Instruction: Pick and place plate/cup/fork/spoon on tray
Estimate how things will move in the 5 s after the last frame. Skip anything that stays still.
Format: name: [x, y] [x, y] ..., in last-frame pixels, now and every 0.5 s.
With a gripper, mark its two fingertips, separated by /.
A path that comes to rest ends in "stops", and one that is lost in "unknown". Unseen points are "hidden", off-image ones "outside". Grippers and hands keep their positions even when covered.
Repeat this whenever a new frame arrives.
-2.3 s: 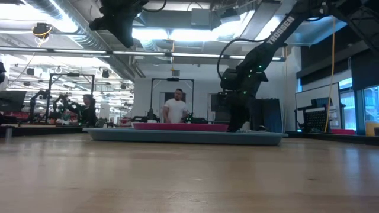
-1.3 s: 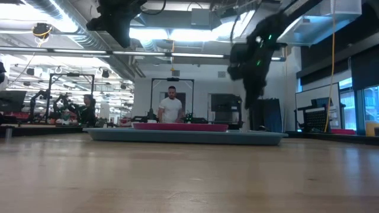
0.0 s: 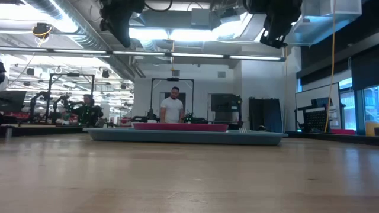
robot's right gripper: [270, 39]/[270, 40] [266, 35]/[266, 36] [265, 34]/[265, 35] [258, 34]/[258, 35] [280, 14]/[275, 22] outside outside outside outside outside outside

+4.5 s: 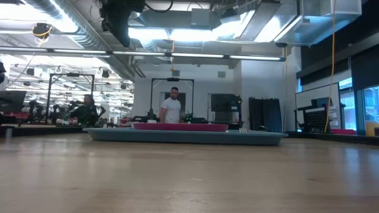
pink translucent cup: hidden hidden hidden hidden hidden hidden [339, 76] [303, 86] [244, 102] [241, 105] [238, 107]
robot's right gripper: outside outside outside outside outside outside outside [265, 87]/[265, 87] [252, 97]/[252, 97] [245, 105]/[246, 106] [241, 90]/[242, 93]

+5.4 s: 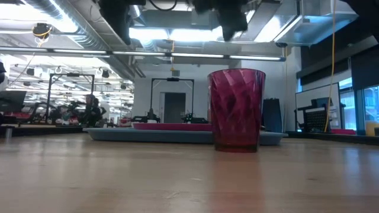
robot's left gripper: [129, 44]/[128, 43] [152, 25]/[151, 24] [170, 1]/[170, 0] [188, 30]/[186, 30] [200, 58]/[199, 59] [206, 54]/[205, 54] [212, 52]/[212, 52] [212, 53]/[212, 53] [213, 52]/[211, 53] [212, 49]/[206, 51] [218, 57]/[212, 59]
robot's right gripper: [227, 40]/[229, 44] outside outside outside outside outside outside stops

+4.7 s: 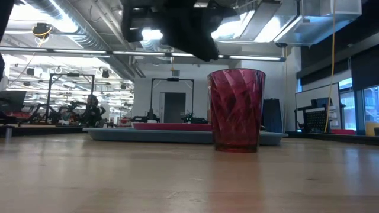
pink translucent cup: [236, 109] [236, 109] [236, 109] [236, 109] [233, 109] [231, 109] [225, 104] [205, 80] [154, 75] [147, 95] [149, 113]
robot's left gripper: [213, 58]/[207, 60] [218, 59]/[212, 60] [218, 66]/[212, 67] [218, 70]/[212, 71] [221, 74]/[215, 75] [220, 75]/[215, 76] [218, 86]/[216, 87] [199, 57]/[199, 57] [156, 62]/[156, 62] [154, 86]/[154, 86] [157, 106]/[157, 106]

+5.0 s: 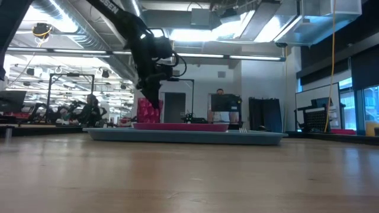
pink translucent cup: [149, 113] [148, 114] [146, 115] [146, 115] [146, 115] [146, 115] [146, 115] [146, 115] [143, 114] [140, 114] [137, 112]
metal fork: [243, 131] [243, 131] [243, 131] [243, 131] [243, 131] [243, 131] [243, 131] [242, 131] [244, 131] [246, 131] [254, 132]
robot's left gripper: [157, 106]/[157, 106] [155, 107]/[156, 107] [152, 107]/[153, 107] [155, 87]/[156, 87] [135, 61]/[136, 60] [112, 85]/[112, 85] [96, 124]/[96, 124] [91, 130]/[91, 130] [89, 131]/[89, 131] [74, 132]/[74, 132] [53, 133]/[53, 133]
robot's right gripper: outside outside outside outside [263, 8]/[263, 10] [256, 74]/[256, 74] [250, 111]/[250, 111] [259, 130]/[259, 130] [272, 143]/[272, 143] [283, 146]/[283, 146] [302, 149]/[302, 149]

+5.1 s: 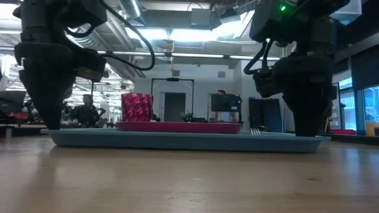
metal fork: [255, 132] [260, 132] [262, 132] stops
robot's left gripper: [50, 133]/[50, 133] [33, 148]/[33, 148] [27, 153]/[27, 153] [43, 127]/[43, 127] [101, 40]/[101, 40] [83, 12]/[83, 12] [68, 9]/[68, 9] outside outside [79, 11]/[79, 11] [80, 31]/[80, 31]
robot's right gripper: [304, 149]/[305, 149] [323, 152]/[323, 152] [335, 152]/[335, 152] [307, 116]/[307, 116] [281, 6]/[281, 6] outside outside [325, 7]/[325, 7] [329, 7]/[329, 7] [337, 13]/[337, 14] [336, 23]/[335, 24]

